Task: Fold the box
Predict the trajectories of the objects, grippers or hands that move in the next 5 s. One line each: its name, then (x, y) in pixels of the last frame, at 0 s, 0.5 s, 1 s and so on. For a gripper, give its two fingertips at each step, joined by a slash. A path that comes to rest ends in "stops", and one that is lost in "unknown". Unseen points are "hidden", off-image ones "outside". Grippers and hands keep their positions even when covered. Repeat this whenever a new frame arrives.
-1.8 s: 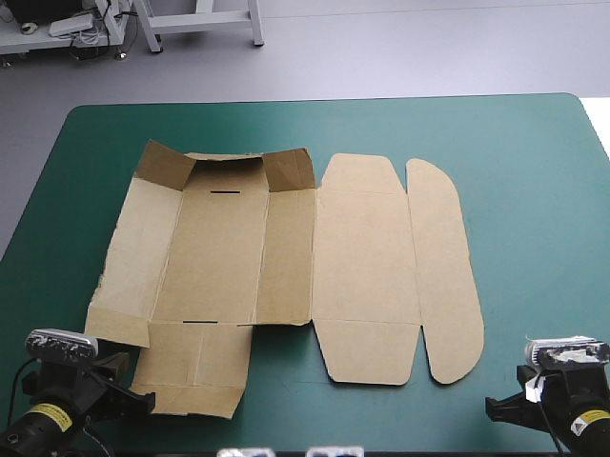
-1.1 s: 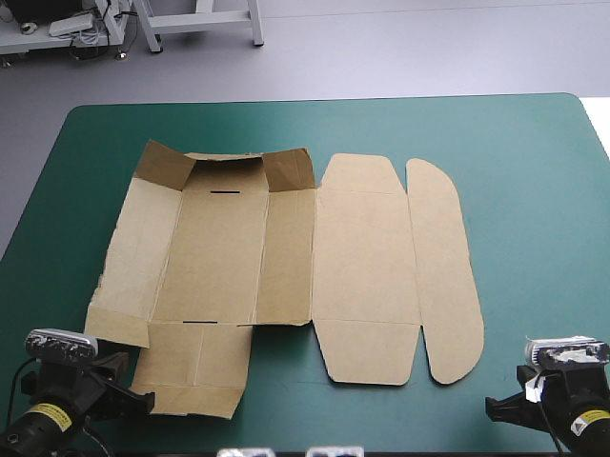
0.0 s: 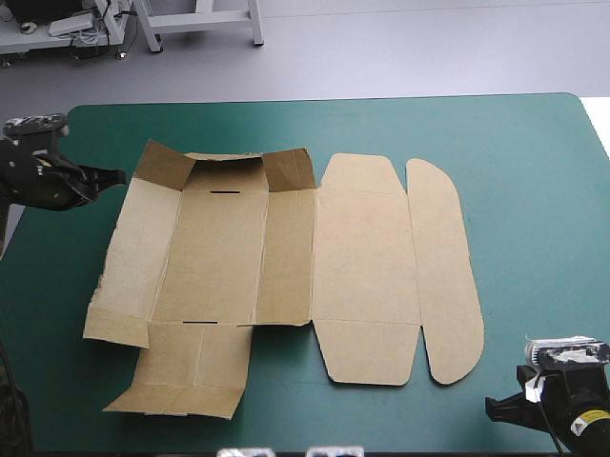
brown cardboard box: (283, 268) (283, 268) (283, 268) (284, 268) (286, 268) (291, 271) (299, 276) (310, 282) (327, 290) (347, 299) (355, 303)
left gripper: (76, 170)/(97, 195) (63, 199)/(73, 225) (104, 233)/(77, 254) (150, 261)/(113, 278) (155, 276)/(137, 285) (167, 261)/(159, 263) (189, 227)/(184, 225) (221, 202)/(217, 198) (263, 194)/(261, 188) (294, 196)/(294, 190) (302, 205)/(301, 200)
right gripper: (519, 368)/(574, 368) (519, 368)/(574, 368) (519, 368)/(574, 368) (519, 368)/(574, 368) (519, 368)/(574, 368) (519, 368)/(574, 368) (519, 368)/(574, 368) (519, 368)/(574, 368) (519, 368)/(574, 368) (519, 368)/(574, 368) (518, 354)/(573, 354)

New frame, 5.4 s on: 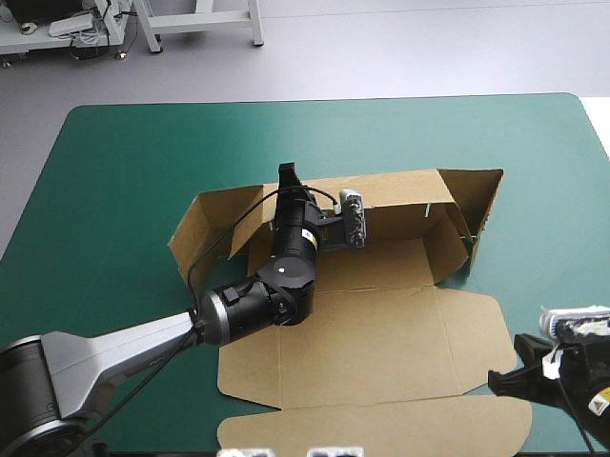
right gripper: (517, 337)/(573, 336) (492, 176)/(526, 156) (481, 158)/(504, 140) (477, 167)/(492, 156) (473, 176)/(479, 172) (470, 195)/(476, 191) (458, 209)/(461, 204) (449, 235)/(453, 229) (444, 258)/(449, 248) (442, 267)/(451, 253) (439, 256)/(449, 243)

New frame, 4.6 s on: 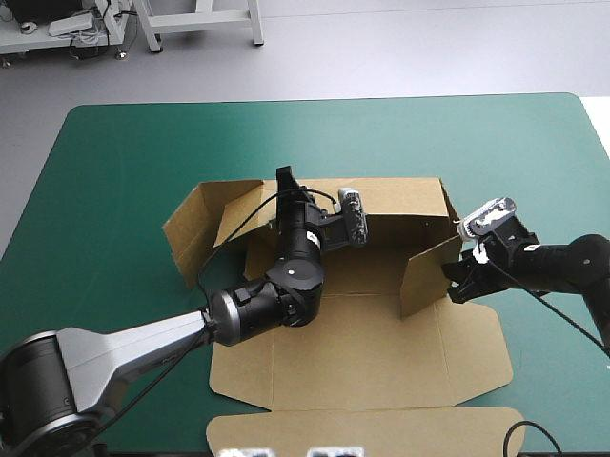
brown cardboard box: (345, 309) (345, 309) (345, 308) (348, 308) (357, 311) (359, 311) (359, 311) (354, 308) (348, 304) (339, 302) (336, 301)
left gripper: (297, 211)/(296, 206) (299, 212)/(298, 204) (300, 213)/(299, 201) (309, 233)/(309, 189) (326, 248)/(326, 193) (330, 264)/(334, 207) (313, 246)/(291, 174) (160, 187)/(178, 154) (35, 151)/(81, 150) (20, 174)/(56, 176) (40, 186)/(77, 193)
right gripper: (442, 269)/(452, 253) (438, 252)/(448, 240) (435, 235)/(443, 226) (434, 230)/(443, 223) (435, 230)/(444, 222) (436, 229)/(444, 222) (436, 229)/(445, 222) (434, 225)/(442, 218) (430, 219)/(436, 213) (421, 209)/(430, 204) (416, 196)/(433, 192)

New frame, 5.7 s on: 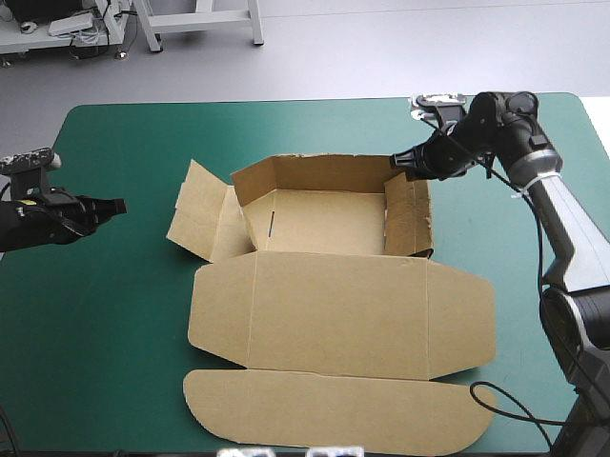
brown cardboard box: (332, 301) (332, 301) (332, 301) (334, 308) (335, 276) (319, 215) (294, 206) (297, 206) (314, 210) (330, 218) (341, 228)
left gripper: (67, 201)/(106, 217) (69, 204)/(107, 221) (69, 204)/(107, 221) (67, 201)/(104, 216) (74, 189)/(100, 202) (98, 168)/(103, 178) (98, 159)/(100, 166) (119, 145)/(120, 152) (155, 139)/(156, 146) (183, 143)/(184, 149) (202, 151)/(204, 158)
right gripper: (409, 179)/(438, 177) (438, 143)/(468, 143) (415, 210)/(440, 208) (409, 224)/(422, 220) (424, 184)/(433, 180) (454, 128)/(460, 124) (443, 119)/(451, 114) (441, 120)/(449, 115) (441, 124)/(448, 119) (435, 128)/(443, 124) (426, 130)/(433, 126)

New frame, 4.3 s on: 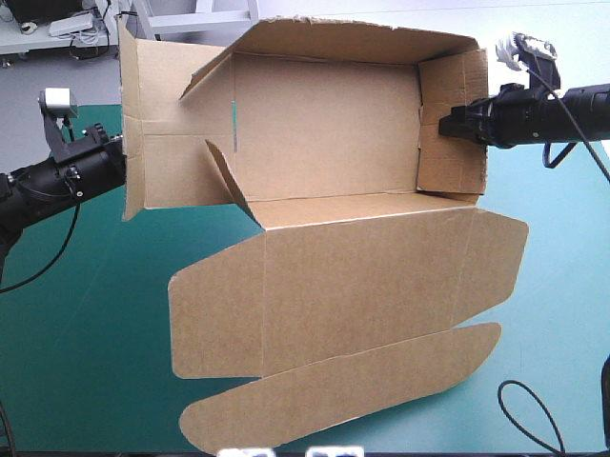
brown cardboard box: (325, 214) (336, 224) (342, 228) (332, 231) (319, 240) (306, 253) (278, 266) (250, 279) (262, 292) (287, 304) (302, 317)
left gripper: (174, 139)/(176, 146) (194, 147)/(196, 154) (210, 155)/(212, 162) (217, 159)/(218, 166) (217, 173)/(217, 181) (211, 196)/(211, 204) (186, 201)/(186, 208) (161, 206)/(161, 213) (178, 213)/(175, 219) (208, 222)/(202, 228) (223, 245)/(214, 246)
right gripper: (439, 128)/(447, 123) (430, 130)/(437, 125) (425, 129)/(433, 125) (413, 132)/(420, 127) (393, 138)/(401, 134) (373, 147)/(381, 143) (348, 164)/(356, 160) (322, 181)/(331, 177) (336, 196)/(345, 192) (362, 209)/(371, 207) (370, 224)/(379, 222)

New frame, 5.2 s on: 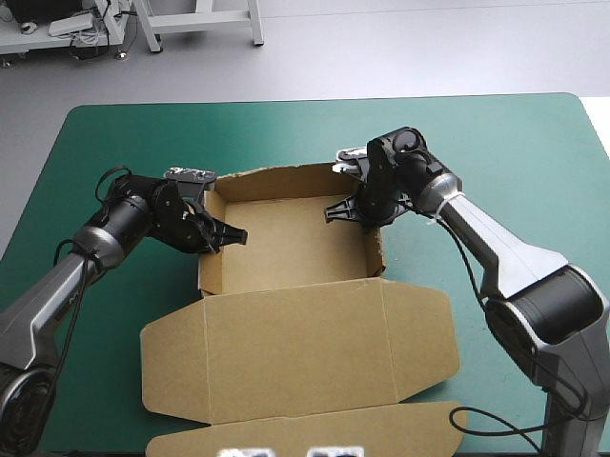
brown cardboard box: (299, 319) (295, 316) (296, 316) (304, 318) (319, 315) (317, 315) stops
left gripper: (221, 248)/(212, 248) (223, 244)/(213, 244) (224, 244)/(211, 243) (241, 250)/(202, 245) (257, 236)/(205, 236) (259, 213)/(206, 213) (235, 167)/(185, 161) (171, 141)/(120, 132) (101, 190)/(20, 184) (94, 268)/(23, 264) (87, 346)/(26, 343)
right gripper: (366, 230)/(376, 228) (364, 234)/(374, 231) (365, 235)/(377, 232) (360, 238)/(391, 231) (360, 222)/(400, 215) (373, 188)/(413, 182) (392, 151)/(432, 146) (397, 152)/(438, 149) (387, 187)/(425, 182) (382, 204)/(409, 199) (377, 220)/(392, 216)

